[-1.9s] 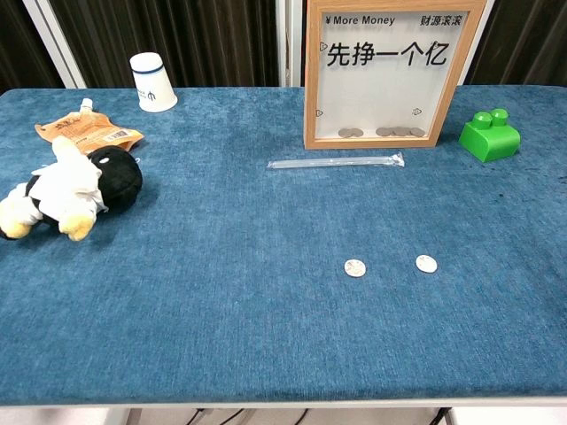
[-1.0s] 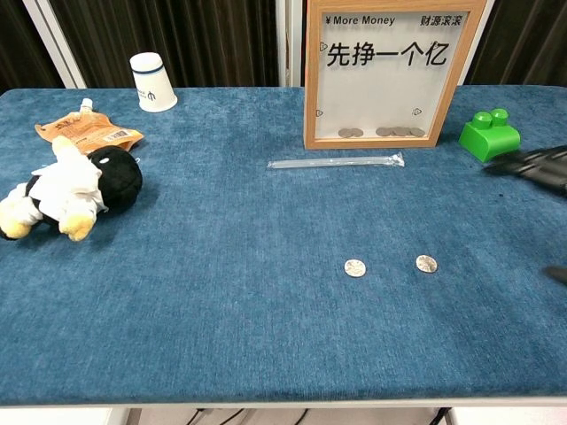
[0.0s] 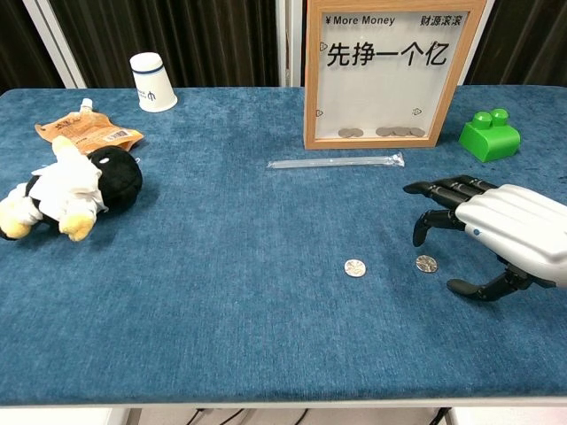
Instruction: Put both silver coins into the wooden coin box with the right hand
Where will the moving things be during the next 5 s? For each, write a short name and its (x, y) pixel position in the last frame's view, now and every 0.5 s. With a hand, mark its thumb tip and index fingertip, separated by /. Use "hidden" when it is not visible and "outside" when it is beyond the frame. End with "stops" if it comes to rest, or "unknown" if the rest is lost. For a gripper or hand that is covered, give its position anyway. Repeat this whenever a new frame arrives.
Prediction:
silver coin: (426, 264) (426, 264) (426, 264) (429, 265) (436, 268) (437, 268) (436, 267) (438, 262) (453, 158) hidden hidden
right robot hand: (448, 284)/(417, 244) (441, 278)/(419, 254) (441, 278)/(419, 257) (439, 276)/(422, 260) (436, 273)/(427, 260) (436, 271)/(412, 243) (435, 270)/(428, 258) (437, 264)/(438, 258) (454, 162)/(456, 153) outside outside

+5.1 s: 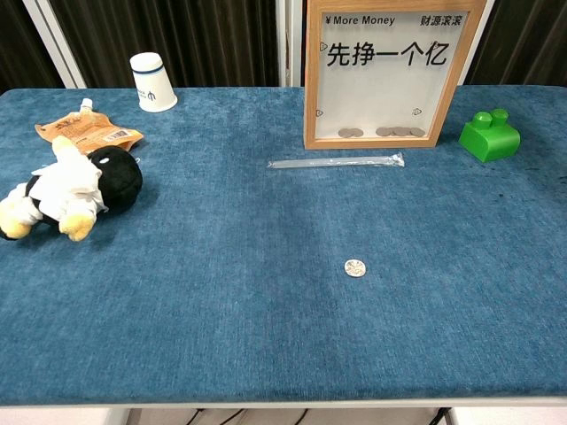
right robot hand: outside outside outside outside outside outside (545, 75)/(470, 19) (484, 221)/(419, 142) (423, 274)/(364, 200) (396, 282)/(352, 236) (381, 286)/(347, 255)

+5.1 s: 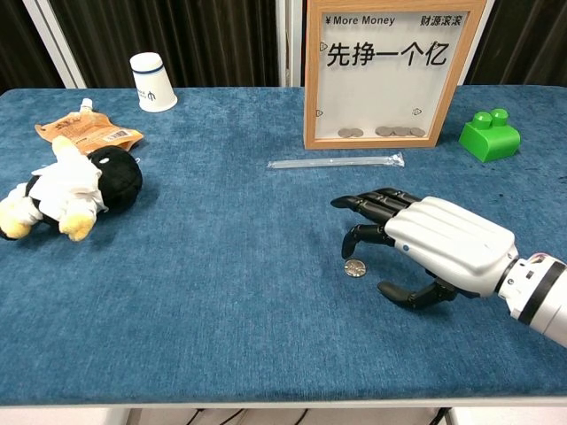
right robot hand: (379, 286)/(346, 257) (377, 282)/(349, 259) (376, 281)/(351, 263) (375, 280)/(353, 265) (373, 277)/(354, 266) (369, 273)/(355, 265) (365, 269)/(356, 265) (362, 270)/(347, 257) (362, 272)/(329, 236) (361, 270)/(348, 259) (359, 267)/(358, 261)

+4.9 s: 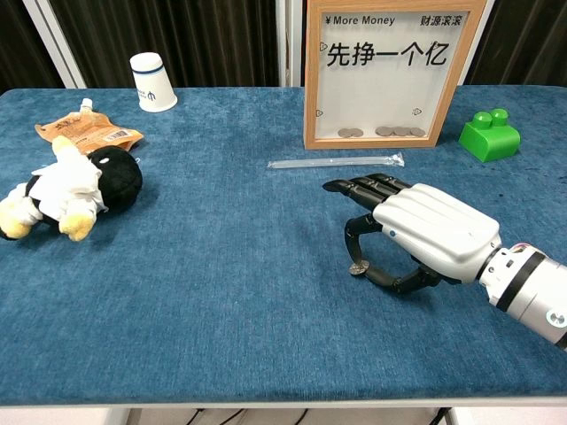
silver coin: (359, 267) (357, 263) (371, 204) hidden hidden hidden hidden hidden hidden hidden (377, 122)
right robot hand: (360, 268)/(358, 262) (357, 264)/(359, 258) (372, 206)/(373, 199) outside outside outside outside outside outside outside outside

